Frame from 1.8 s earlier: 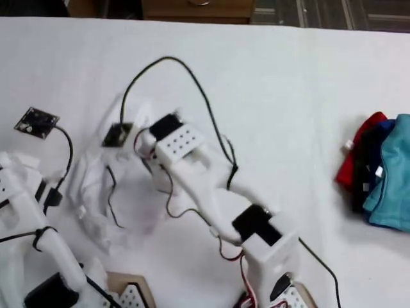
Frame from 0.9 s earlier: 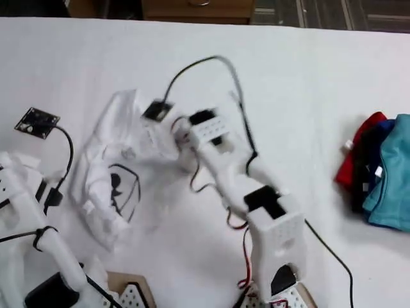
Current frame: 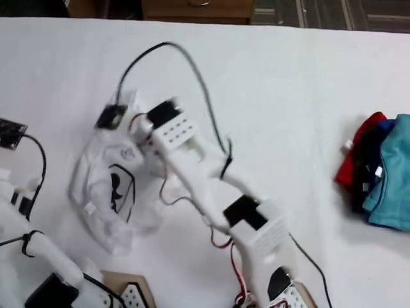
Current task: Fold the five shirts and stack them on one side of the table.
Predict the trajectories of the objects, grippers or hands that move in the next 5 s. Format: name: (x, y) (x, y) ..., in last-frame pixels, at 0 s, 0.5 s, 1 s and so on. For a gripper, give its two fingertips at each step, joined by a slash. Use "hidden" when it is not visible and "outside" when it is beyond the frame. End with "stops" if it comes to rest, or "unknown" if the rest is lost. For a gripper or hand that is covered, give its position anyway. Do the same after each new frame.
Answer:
white shirt with panda print: (122, 175) (125, 175) (160, 162) (185, 152) (190, 149) (194, 148) (196, 147) (184, 151) (162, 160) (140, 168) (136, 175)
left gripper: (37, 221)/(27, 228) (33, 225)/(24, 232) (40, 223)/(30, 228) (83, 214)/(69, 212) (145, 201)/(129, 190) (175, 195)/(160, 183) (183, 194)/(172, 186) (157, 191)/(149, 186) (109, 187)/(102, 184) (60, 182)/(54, 181) (43, 175)/(28, 171)
right gripper: (158, 178)/(173, 169) (150, 181)/(160, 175) (194, 151)/(200, 148) (229, 133)/(236, 131) (245, 132)/(252, 130) (259, 132)/(265, 131) (271, 133)/(277, 131) (248, 134)/(256, 131) (202, 135)/(214, 130) (157, 137)/(171, 129) (155, 156)/(163, 151)

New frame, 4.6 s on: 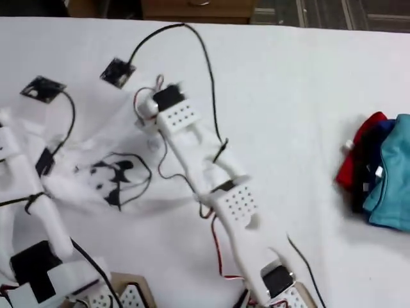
white shirt with panda print: (136, 170) (136, 176) (166, 166) (169, 162) (169, 162) (169, 162) (169, 163) (169, 165) (168, 167) (167, 174) (173, 180)
left gripper: (51, 182)/(45, 181) (42, 173)/(24, 169) (42, 173)/(24, 169) (47, 175)/(29, 170) (48, 176)/(30, 171) (50, 178)/(32, 173) (52, 181)/(34, 177) (48, 182)/(30, 179) (44, 184)/(27, 180) (45, 183)/(28, 180) (53, 178)/(35, 173)
right gripper: (147, 137)/(163, 128) (157, 161)/(163, 157) (208, 133)/(214, 131) (207, 103)/(214, 100) (202, 112)/(217, 107) (204, 111)/(220, 106) (206, 111)/(222, 106) (204, 126)/(219, 121) (201, 142)/(215, 137) (209, 146)/(216, 144) (205, 157)/(218, 151)

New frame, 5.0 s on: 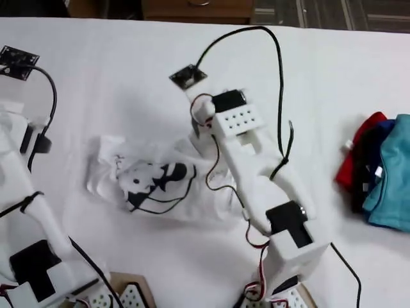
white shirt with panda print: (173, 180) (173, 180) (173, 180) (173, 180) (173, 175) (164, 174) stops
right gripper: (205, 157)/(218, 151) (194, 159)/(208, 153) (179, 159)/(193, 152) (168, 163)/(181, 155) (172, 141)/(180, 137) (151, 144)/(158, 140) (180, 142)/(191, 137) (198, 162)/(211, 156) (198, 135)/(213, 129) (193, 145)/(202, 141) (188, 122)/(194, 118)

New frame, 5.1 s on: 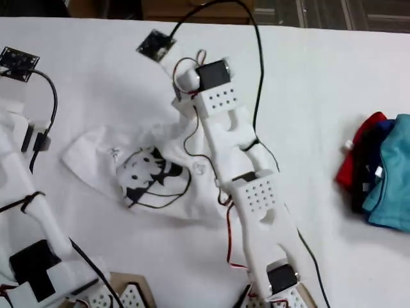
right gripper: (186, 116)/(193, 112) (209, 117)/(215, 114) (207, 133)/(220, 129) (208, 141)/(222, 137) (208, 141)/(223, 137) (204, 138)/(218, 134) (205, 136)/(215, 133) (206, 131)/(213, 129) (206, 127)/(212, 125) (206, 123)/(212, 121) (206, 123)/(212, 121)

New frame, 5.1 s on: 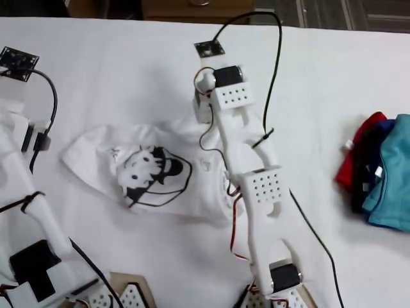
white shirt with panda print: (165, 167) (165, 167) (165, 167) (172, 161) (179, 158) (191, 154) (202, 149) (213, 144) (212, 149) (188, 170) (184, 170)
left gripper: (51, 176)/(37, 173) (49, 178)/(34, 175) (49, 178)/(34, 175) (59, 189)/(44, 184) (94, 171)/(77, 164) (113, 163)/(97, 153) (132, 156)/(116, 141) (151, 149)/(136, 129) (131, 166)/(129, 142) (112, 183)/(112, 161) (104, 166)/(92, 155)
right gripper: (206, 123)/(212, 121) (206, 129)/(213, 127) (206, 129)/(213, 127) (218, 101)/(224, 99) (236, 92)/(243, 91) (255, 85)/(262, 84) (274, 77)/(280, 78) (293, 70)/(299, 71) (306, 68)/(314, 70) (288, 88)/(303, 90) (273, 147)/(289, 147)

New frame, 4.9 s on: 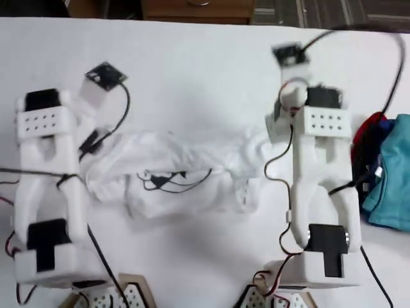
white shirt with panda print: (184, 170) (184, 170) (182, 172) (181, 174) (179, 176) (179, 176) (176, 175) (172, 174) (176, 175) stops
left gripper: (95, 169)/(85, 159) (137, 152)/(121, 140) (135, 169)/(123, 154) (121, 194)/(115, 177) (110, 213)/(109, 196) (111, 199)/(110, 191) (111, 167)/(108, 161) (100, 177)/(98, 168) (102, 207)/(99, 190) (112, 191)/(110, 173) (123, 189)/(124, 171)
right gripper: (274, 142)/(290, 144) (270, 163)/(285, 162) (269, 166)/(283, 165) (269, 165)/(282, 164) (268, 164)/(280, 163) (266, 166)/(277, 165) stops

